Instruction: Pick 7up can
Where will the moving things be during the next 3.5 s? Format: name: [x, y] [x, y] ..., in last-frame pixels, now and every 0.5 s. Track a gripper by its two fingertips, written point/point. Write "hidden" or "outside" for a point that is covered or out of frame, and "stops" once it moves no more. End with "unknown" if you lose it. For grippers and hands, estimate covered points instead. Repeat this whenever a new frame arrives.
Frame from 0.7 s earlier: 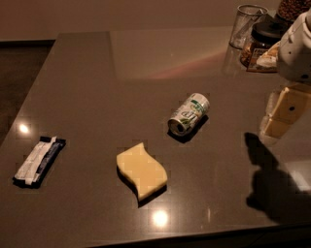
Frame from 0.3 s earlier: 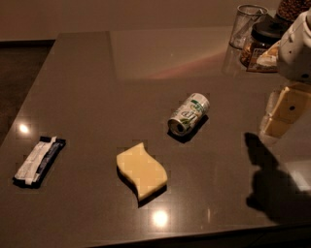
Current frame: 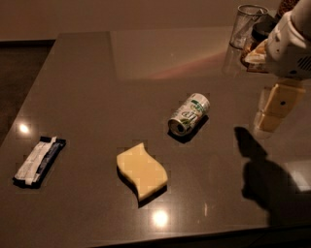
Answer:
green and silver 7up can: [189, 115] [189, 115] [189, 115] [189, 115] [189, 115] [188, 114] [189, 103] [191, 94]
robot gripper: [245, 60]/[259, 136] [225, 61]/[251, 128] [205, 66]/[241, 125] [183, 78]/[226, 130] [170, 91]/[214, 133] [168, 105]/[201, 131] [175, 100]/[196, 120] [178, 90]/[196, 111]

